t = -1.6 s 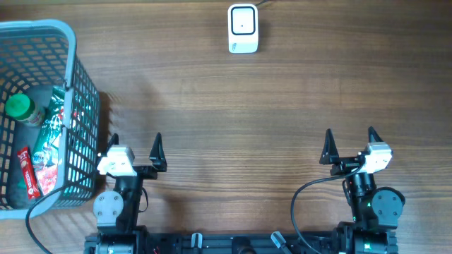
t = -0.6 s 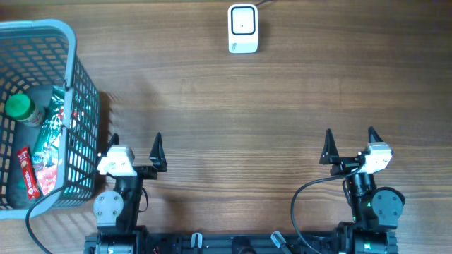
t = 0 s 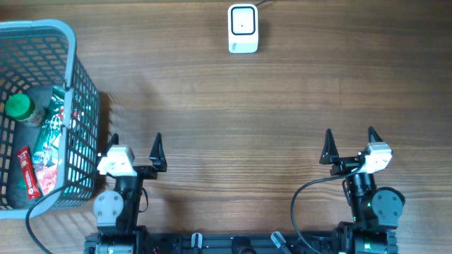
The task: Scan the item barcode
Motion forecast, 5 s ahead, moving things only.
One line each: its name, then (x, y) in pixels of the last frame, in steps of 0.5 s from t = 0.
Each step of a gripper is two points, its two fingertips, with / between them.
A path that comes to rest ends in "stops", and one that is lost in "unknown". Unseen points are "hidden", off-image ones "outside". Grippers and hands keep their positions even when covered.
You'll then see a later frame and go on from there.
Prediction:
robot's left gripper: (119, 135)/(157, 135) (119, 135)/(157, 135) (119, 135)/(157, 135) (126, 133)/(163, 137) (119, 122)/(162, 132) (21, 69)/(80, 53) outside (3, 140)/(4, 101) (22, 132)/(15, 98) (21, 128)/(13, 95) (16, 118)/(7, 84)

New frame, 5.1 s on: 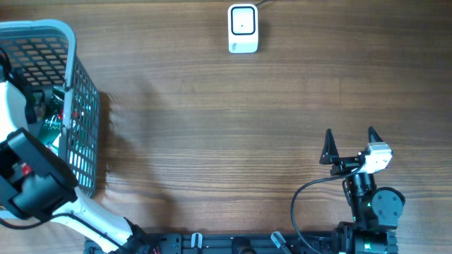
jar with green lid: (30, 107) hidden hidden hidden (175, 88) (258, 114) hidden (276, 122) stops
robot's left gripper: (21, 119)/(12, 85) (30, 117)/(25, 96) (14, 113)/(11, 92) (13, 74)/(8, 45) (163, 98)/(177, 79) (245, 115)/(263, 105) (271, 128)/(306, 129) (231, 76)/(272, 68) (24, 111)/(36, 60) (18, 146)/outside (62, 132)/(36, 109)

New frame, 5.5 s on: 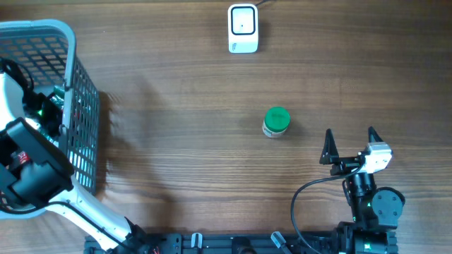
small green and white pack: (61, 97) (61, 97) (61, 97) (49, 96) (69, 101) (166, 116) (237, 131) (245, 136) stops
robot's left gripper: (76, 136)/(57, 118) (80, 144)/(69, 132) (69, 144)/(66, 139) (51, 125)/(50, 121) (22, 108)/(18, 100) (162, 107)/(165, 101) (237, 130)/(242, 125) (206, 132)/(226, 116) (43, 112)/(41, 59) (33, 150)/(23, 116) (75, 167)/(71, 142)

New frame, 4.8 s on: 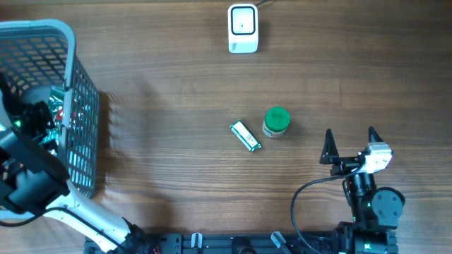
light teal pouch: (72, 157) (64, 150) (25, 113) (99, 114) (188, 135) (189, 147) stops
robot's left gripper: (61, 157)/(56, 130) (79, 161)/(79, 161) (4, 100)/(4, 100) (121, 94)/(121, 94) (189, 134)/(189, 134) (191, 141)/(196, 136) (145, 79)/(177, 47) (4, 142)/outside (42, 173)/(34, 147) (40, 186)/(35, 163) (52, 192)/(51, 186)

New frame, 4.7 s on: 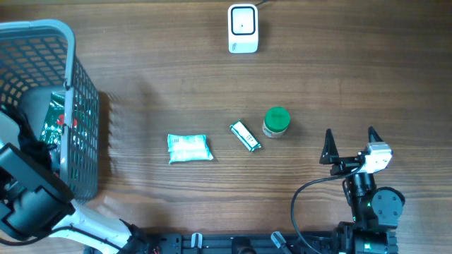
small pink packet: hidden hidden (42, 182) (28, 125) (99, 130) (170, 136) (227, 141) stops
robot's left gripper: (49, 194)/(45, 173) (52, 190)/(52, 189) (38, 177)/(38, 176) outside (146, 78)/(146, 77) (200, 112)/(201, 112) (215, 143)/(230, 125) (206, 124)/(226, 95) (178, 79)/(202, 47) (67, 63)/(89, 19) outside/(11, 57)

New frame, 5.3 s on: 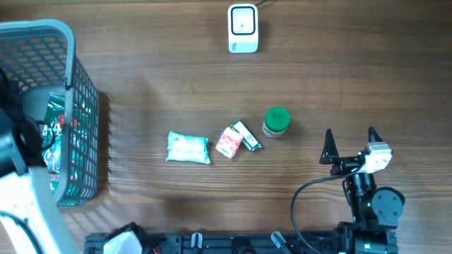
red stick sachet: hidden hidden hidden hidden (63, 160) (161, 111) (205, 102) (214, 119) (217, 126) stops
robot's left gripper: outside (24, 167)/(24, 130) (30, 188)/(37, 153) (29, 178)/(37, 157) (16, 138)/(16, 137) (149, 69)/(149, 69) (217, 120)/(218, 120) (188, 100)/(215, 75) (21, 97)/(15, 46) (49, 148)/(11, 129) (77, 155)/(51, 144)

